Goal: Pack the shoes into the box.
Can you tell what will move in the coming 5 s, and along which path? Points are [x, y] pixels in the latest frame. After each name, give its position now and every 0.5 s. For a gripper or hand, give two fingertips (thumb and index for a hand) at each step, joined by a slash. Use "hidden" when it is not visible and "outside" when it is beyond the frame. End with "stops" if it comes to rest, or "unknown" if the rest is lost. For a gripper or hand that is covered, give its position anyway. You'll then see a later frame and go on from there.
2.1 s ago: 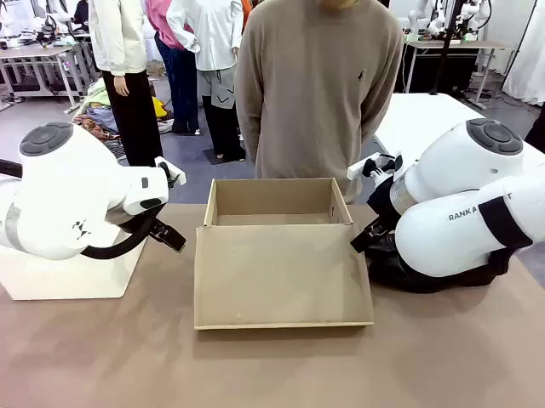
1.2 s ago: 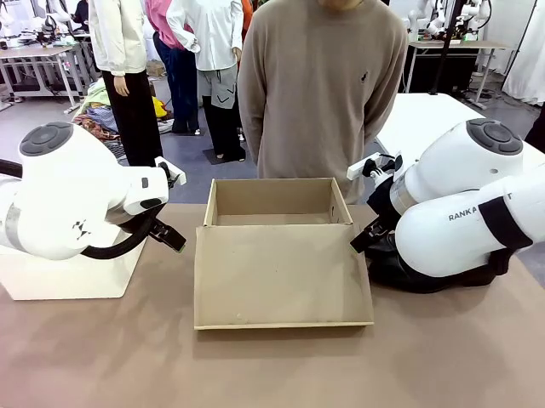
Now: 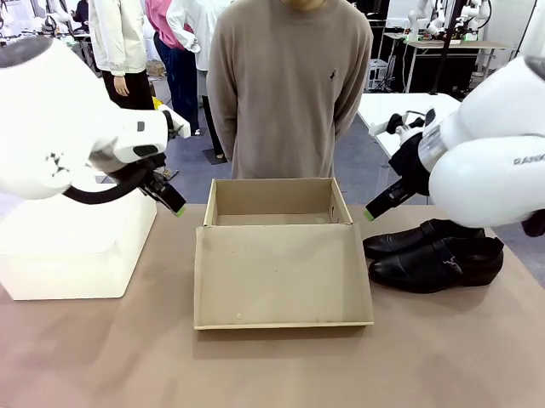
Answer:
white tissue paper: [75, 217] [75, 217] [75, 217] [75, 217] [75, 217] [75, 217] [75, 217] [76, 213] [83, 195] [89, 177] [158, 174]
hand on the left: outside outside outside outside outside [218, 185]/[212, 194] [184, 157]/[176, 167] [122, 198]/[110, 203] [125, 145]/[114, 149] [128, 92]/[118, 95] outside
hand on the right: outside outside outside outside outside [340, 199]/[344, 208] [342, 202]/[346, 210] [341, 201]/[343, 209] [319, 177]/[319, 190] [298, 153]/[294, 170] [307, 151]/[307, 167]
robot's left gripper: [180, 213]/[152, 192] [179, 186]/[153, 163] [182, 158]/[157, 134] [178, 139]/[157, 118] [181, 140]/[161, 122] stops
robot's right gripper: [397, 200]/[367, 217] [405, 178]/[376, 196] [400, 163]/[377, 183] [400, 155]/[380, 176] [401, 153]/[381, 174] [401, 153]/[382, 175] [418, 148]/[399, 170] [436, 142]/[429, 171] [449, 134]/[452, 164] [450, 133]/[452, 163] [452, 136]/[456, 165]

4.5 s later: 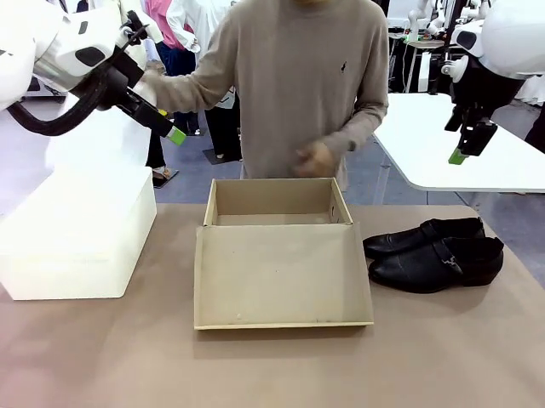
white tissue paper: [89, 177] [158, 174] [226, 170] [278, 199] [293, 252] [290, 261] [284, 259] [282, 256] [281, 252] stops
hand on the left: [128, 92]/[118, 95] outside outside outside [270, 122]/[272, 132] [237, 167]/[221, 176] [240, 183]/[223, 195] [240, 215]/[219, 230] [239, 248]/[215, 265] [250, 236]/[229, 257] [270, 174]/[258, 200]
hand on the right: [298, 153]/[294, 170] [307, 151]/[307, 167] [316, 148]/[320, 163] [329, 171]/[338, 181] [337, 208]/[356, 210] [311, 201]/[327, 209] [273, 191]/[274, 208] [263, 198]/[268, 215] [252, 205]/[263, 222] [255, 195]/[265, 216] [277, 169]/[279, 196]
robot's right gripper: [450, 133]/[452, 163] [452, 136]/[456, 165] [453, 145]/[463, 172] [449, 164]/[460, 188] [448, 166]/[460, 190] [448, 170]/[460, 194] [448, 189]/[458, 211] [444, 194]/[454, 215] [445, 200]/[455, 221] [442, 208]/[453, 228] [440, 214]/[451, 234]

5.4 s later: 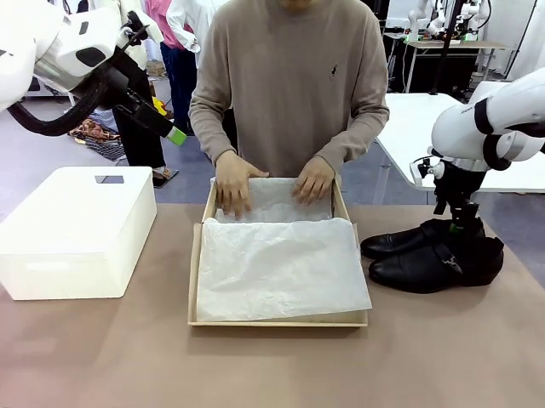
black leather shoe: [427, 240] [427, 240] [429, 235] [431, 230] [434, 218] [436, 190] [429, 176] [427, 176] [414, 175] [369, 172] [327, 175]
hand on the left: [268, 175]/[250, 210] [266, 176]/[258, 206] [258, 179]/[252, 202] [251, 181]/[246, 198] [247, 183]/[243, 196] outside outside outside outside outside outside
hand on the right: [297, 179]/[293, 196] [302, 180]/[298, 195] [320, 189]/[320, 201] [338, 197]/[342, 206] [347, 199]/[352, 207] [341, 189]/[342, 197] outside outside outside outside outside
robot's right gripper: [439, 216]/[450, 236] [439, 223]/[448, 237] [443, 230]/[445, 234] [445, 230]/[445, 231] [454, 208]/[455, 209] [458, 180]/[458, 180] [446, 166]/[446, 167] [446, 168]/[447, 168] [436, 165]/[436, 165] [394, 161]/[394, 162] [349, 167]/[349, 167]

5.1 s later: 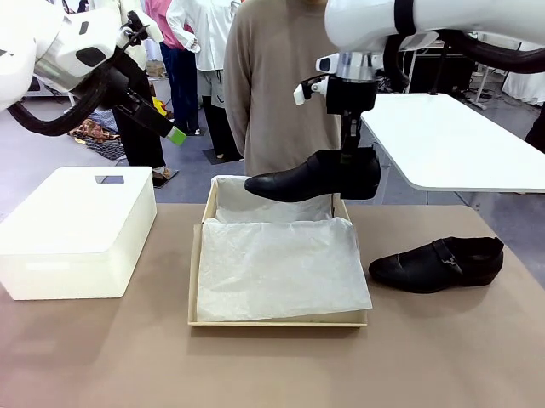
black leather shoe: [319, 177] [298, 180] [289, 188] [283, 196] [282, 203] [281, 211] [282, 217] [284, 222] stops
robot's right gripper: [343, 169]/[343, 170] [323, 173]/[323, 173] [314, 180]/[313, 180] [307, 188]/[307, 189] [304, 199]/[304, 200] [303, 207]/[303, 207] [304, 201]/[303, 208] [311, 179]/[309, 193] [316, 175]/[315, 188] [318, 172]/[317, 186] [355, 150]/[359, 166]

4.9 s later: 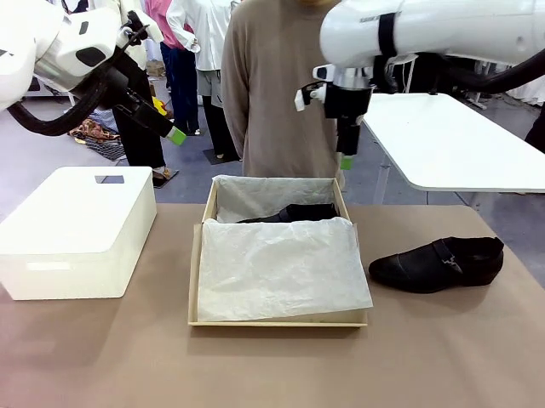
black leather shoe: [284, 224] [284, 224] [284, 224] [285, 214] [276, 201] [278, 208] [278, 211] [278, 211] [278, 211] [278, 211] hidden
hand on the left: outside outside [235, 183]/[228, 194] [250, 165]/[244, 179] [261, 191]/[267, 213] [258, 196]/[263, 213] [217, 176]/[205, 188] [225, 176]/[225, 182] [244, 179]/[246, 186] [269, 196]/[256, 215] [265, 201]/[252, 219]
hand on the right: outside [348, 200]/[356, 207] [322, 182]/[321, 189] [300, 180]/[296, 187] [286, 174]/[283, 180] [300, 199]/[290, 216] [297, 202]/[285, 220] [293, 196]/[285, 219] [311, 194]/[305, 209] [326, 189]/[331, 201] [310, 197]/[313, 210]
robot's right gripper: [345, 152]/[348, 168] [393, 151]/[398, 170] [418, 168]/[423, 188] [417, 172]/[422, 191] [417, 172]/[422, 191] [428, 173]/[434, 192] [464, 181]/[472, 202] [474, 199]/[484, 223] [474, 202]/[484, 225] [474, 204]/[484, 227] [470, 216]/[480, 238]

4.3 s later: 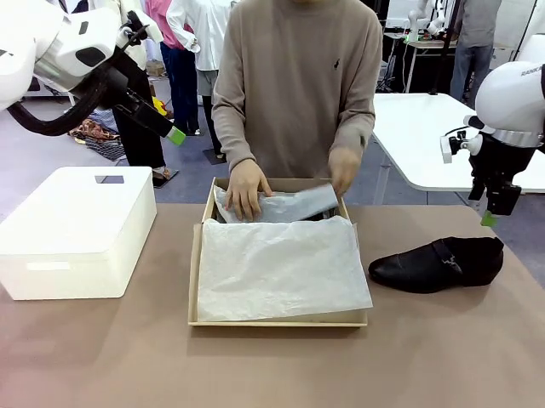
black leather shoe: [439, 266] [439, 266] [439, 266] [439, 266] [439, 266] [440, 266] [440, 267] [441, 267] [443, 259] [448, 218] [447, 208]
hand on the left: [271, 195]/[258, 213] [267, 199]/[253, 217] [263, 204]/[249, 221] [258, 205]/[245, 222] [250, 193]/[241, 207] [244, 184]/[238, 196] outside outside outside outside outside
hand on the right: [333, 185]/[338, 197] [317, 194]/[320, 206] [300, 202]/[302, 215] [294, 208]/[295, 221] [330, 205]/[334, 215] [359, 202]/[364, 210] outside outside outside outside outside
robot's right gripper: [474, 202]/[484, 225] [473, 212]/[482, 234] [466, 223]/[476, 244] [465, 228]/[476, 250] [463, 235]/[473, 257] [460, 242]/[469, 264] [459, 253]/[465, 266] [462, 257]/[464, 261] [467, 254]/[467, 255] [476, 220]/[476, 221] [476, 206]/[476, 206]

